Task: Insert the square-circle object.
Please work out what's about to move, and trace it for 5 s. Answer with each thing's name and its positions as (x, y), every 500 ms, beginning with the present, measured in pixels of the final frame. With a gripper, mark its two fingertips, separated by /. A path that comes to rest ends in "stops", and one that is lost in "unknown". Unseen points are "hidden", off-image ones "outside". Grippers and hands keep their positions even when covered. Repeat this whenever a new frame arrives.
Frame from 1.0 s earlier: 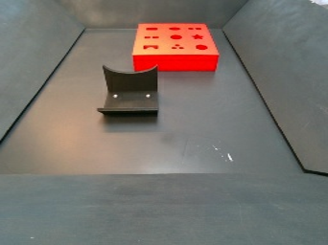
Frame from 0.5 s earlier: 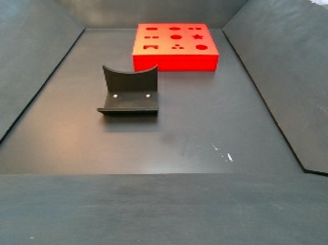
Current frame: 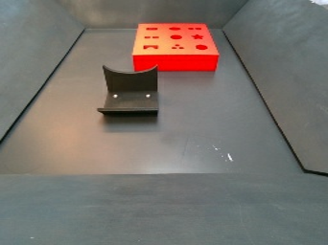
blue square-circle peg: hidden hidden hidden (191, 2) (192, 5) (193, 8) (194, 9) (196, 10) (196, 12) (195, 16) (195, 19)
robot gripper: outside outside outside outside (193, 1)/(192, 0) (194, 5)/(192, 2) (195, 7)/(194, 4) (196, 9)/(195, 6) (197, 11)/(196, 9) (196, 15)/(195, 13) (196, 19)/(195, 16)

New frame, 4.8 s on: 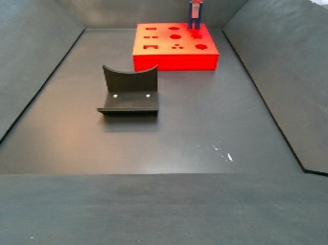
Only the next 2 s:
blue square-circle peg: (195, 18) (196, 22) (196, 24) (195, 26) (191, 28)
red block with shaped holes: (175, 47) (175, 47) (176, 46) (175, 46) (167, 48)
robot gripper: (195, 17)/(194, 15) (196, 22)/(195, 19) (196, 24)/(196, 22) (195, 26)/(194, 23) (190, 28)/(190, 26)

